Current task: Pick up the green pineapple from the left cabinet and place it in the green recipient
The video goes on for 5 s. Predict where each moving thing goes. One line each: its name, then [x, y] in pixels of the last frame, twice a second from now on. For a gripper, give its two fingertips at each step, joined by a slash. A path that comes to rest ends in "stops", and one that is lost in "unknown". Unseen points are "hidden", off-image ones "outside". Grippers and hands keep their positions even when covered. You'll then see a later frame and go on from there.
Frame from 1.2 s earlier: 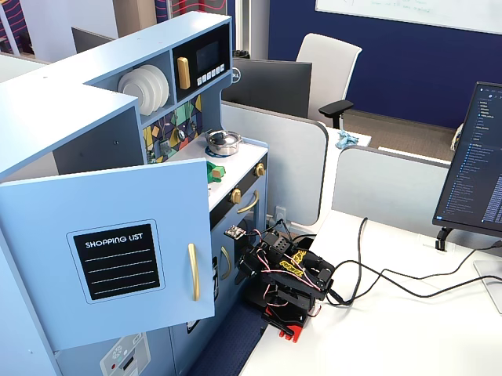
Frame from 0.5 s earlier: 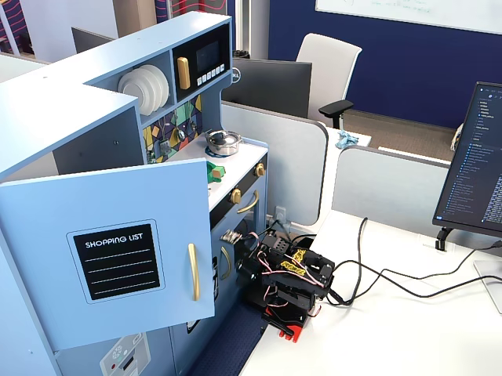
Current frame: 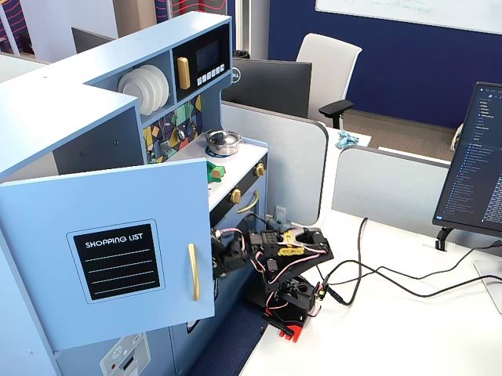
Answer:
black robot gripper: [198, 282]/[201, 285] [173, 253]/[176, 263] [161, 245]/[166, 263] [150, 248]/[155, 266] [141, 248]/[145, 266] [135, 248]/[138, 263] [141, 251]/[144, 262] [170, 232]/[173, 243] [184, 194]/[184, 206] [164, 153]/[162, 164] [155, 156]/[155, 173]

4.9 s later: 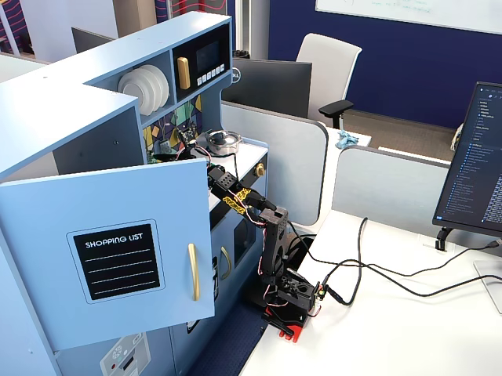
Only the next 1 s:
black robot gripper: [152, 156]/[152, 173] [178, 182]/[180, 200] [222, 247]/[231, 264]

